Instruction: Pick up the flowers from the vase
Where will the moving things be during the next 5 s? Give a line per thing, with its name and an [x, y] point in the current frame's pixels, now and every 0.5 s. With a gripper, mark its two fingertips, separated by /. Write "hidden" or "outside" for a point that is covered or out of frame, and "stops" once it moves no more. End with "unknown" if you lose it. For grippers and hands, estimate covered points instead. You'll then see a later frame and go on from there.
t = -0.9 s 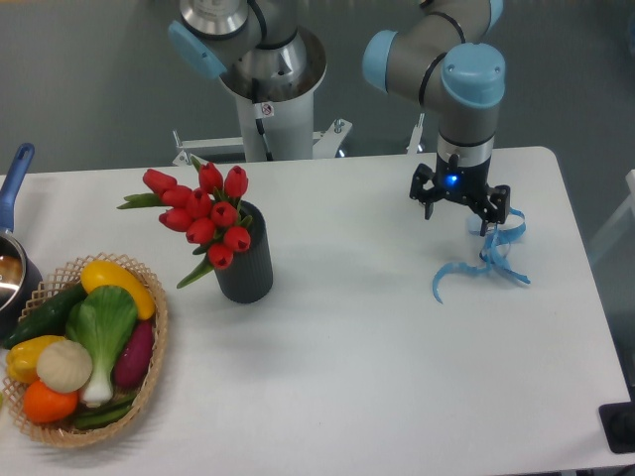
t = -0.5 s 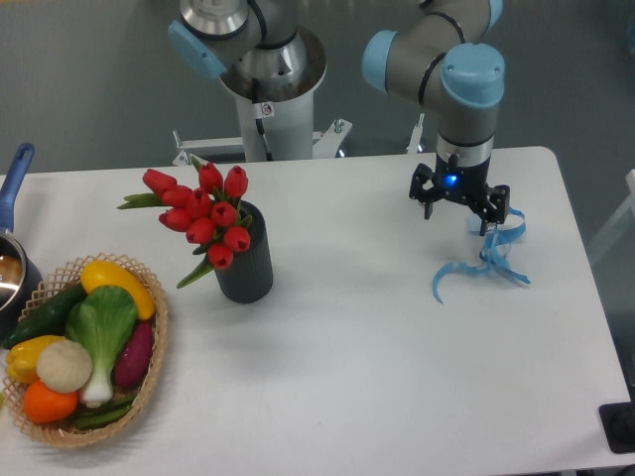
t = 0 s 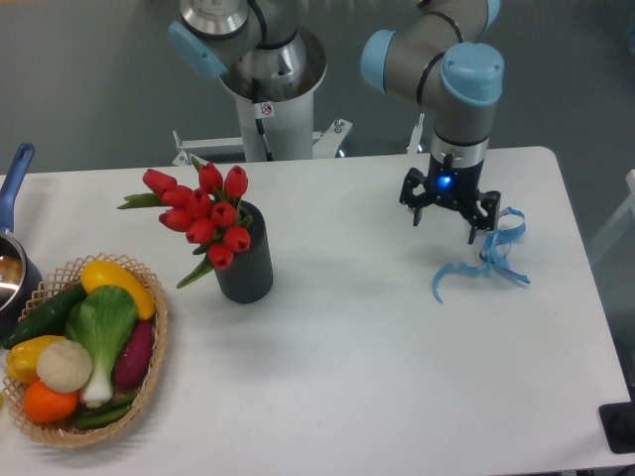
red tulip bouquet: [207, 220] [207, 220] [207, 220] [207, 220] [207, 220] [207, 220] [207, 218] [206, 214] [213, 201] [227, 183] [252, 157]
gripper: [471, 239]/[420, 223] [434, 245]/[383, 226] [401, 216]/[348, 199] [322, 212]/[271, 185] [284, 216]/[237, 185] [262, 231]/[220, 196] [241, 242]/[202, 203] [217, 229]/[217, 229] [218, 216]/[218, 216] [222, 202]/[222, 202] [236, 181]/[236, 181]

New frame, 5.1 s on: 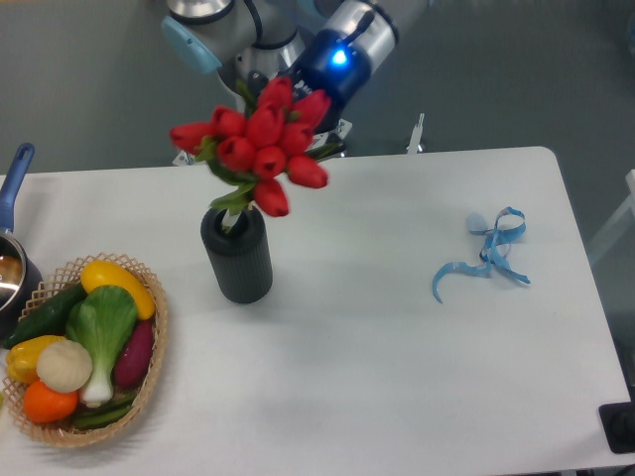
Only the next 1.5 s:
red tulip bouquet: [258, 151] [340, 124] [432, 176] [480, 223]
gripper: [244, 176]/[244, 176] [333, 158]/[329, 156] [434, 190]/[430, 190] [488, 219]/[486, 219]

